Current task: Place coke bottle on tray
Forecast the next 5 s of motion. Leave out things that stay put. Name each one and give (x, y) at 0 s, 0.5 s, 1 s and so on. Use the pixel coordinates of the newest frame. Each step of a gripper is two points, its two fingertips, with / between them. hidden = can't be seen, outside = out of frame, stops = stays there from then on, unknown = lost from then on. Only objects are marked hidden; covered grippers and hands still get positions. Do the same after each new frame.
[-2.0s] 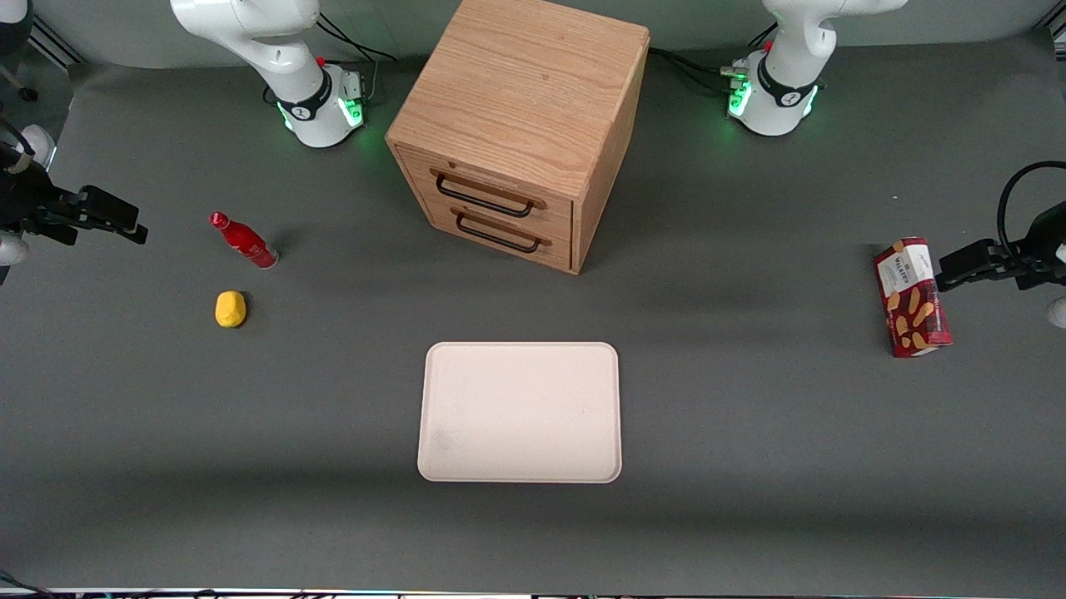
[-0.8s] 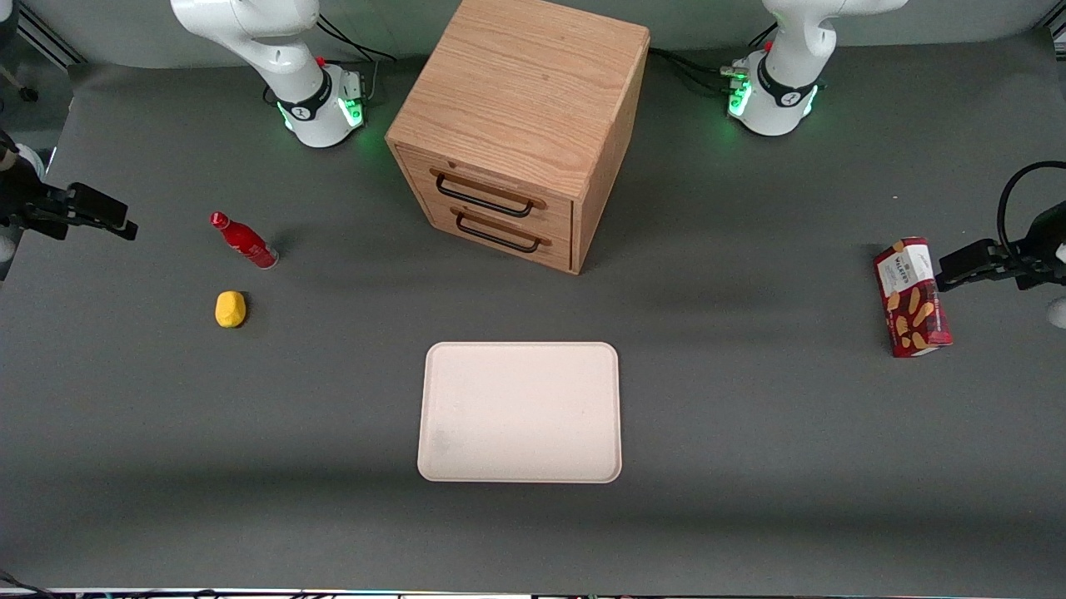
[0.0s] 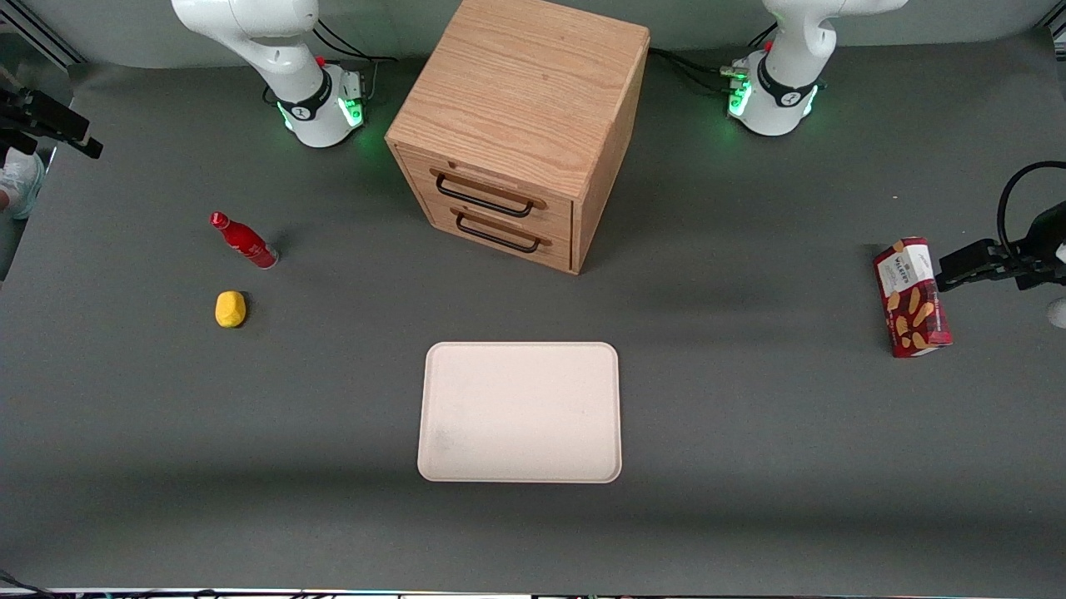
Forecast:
red coke bottle: (245, 241) (245, 241) (245, 241) (245, 241) (245, 241) (245, 241) (245, 241) (245, 241) (237, 240) (218, 238) (182, 228)
left gripper: (97, 158)/(102, 146) (118, 145)/(123, 133) (137, 148)/(142, 137) (170, 175)/(174, 164) (209, 208)/(212, 197) (233, 225)/(237, 213) (242, 230)/(246, 219) (238, 231)/(242, 219) (224, 230)/(228, 217) (200, 227)/(205, 213) (159, 214)/(164, 201)

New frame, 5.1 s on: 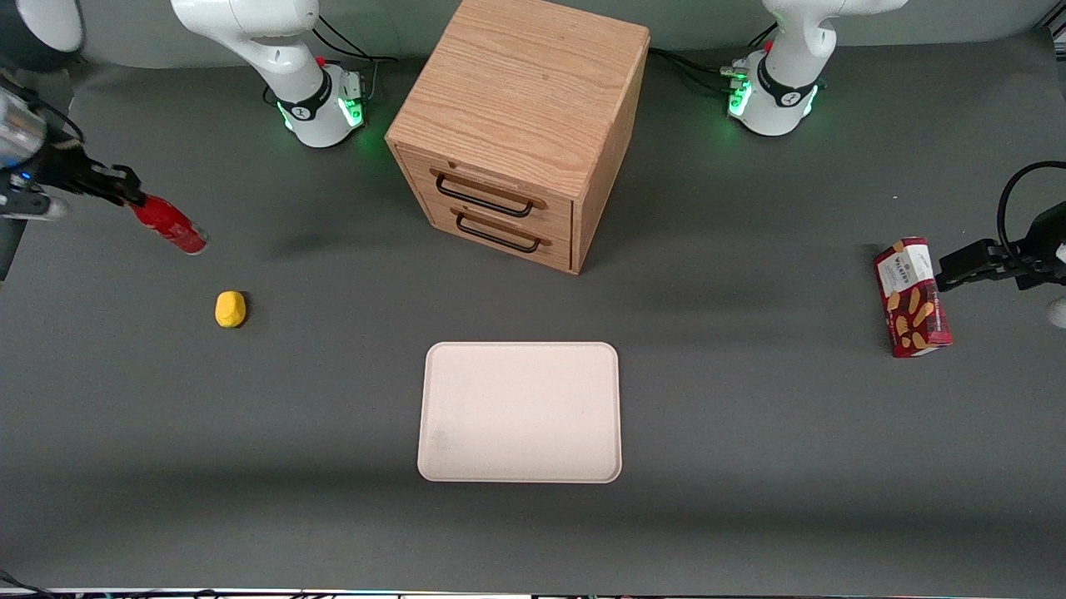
red coke bottle: (167, 221) (116, 185) (117, 190) (194, 248) (306, 282) (372, 296) (412, 348) (432, 390) (440, 398) stops
left gripper: (140, 206)/(145, 193) (78, 163)/(85, 149) (76, 166)/(82, 151) (162, 229)/(168, 212) (287, 266)/(291, 249) (360, 281)/(364, 265) (408, 339)/(412, 325) (433, 386)/(436, 372) (446, 396)/(448, 383) stops

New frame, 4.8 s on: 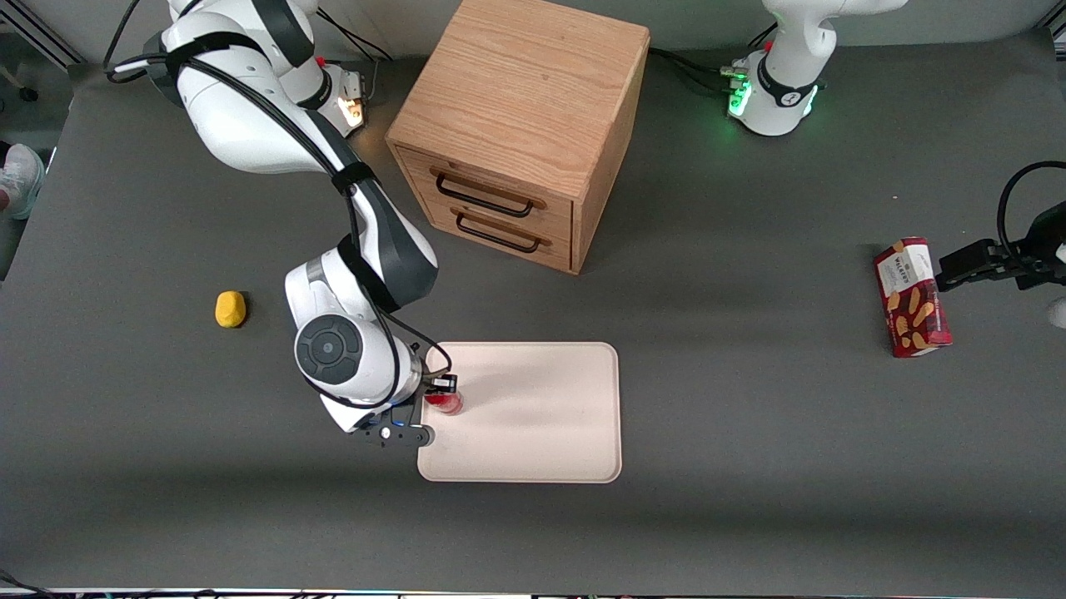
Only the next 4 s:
left gripper: (446, 398)/(448, 384) (452, 399)/(454, 384) (460, 401)/(461, 384) (440, 368)/(442, 352) (365, 311)/(369, 293) (253, 272)/(257, 256) (166, 252)/(170, 237) (135, 243)/(138, 228) (133, 243)/(137, 230)

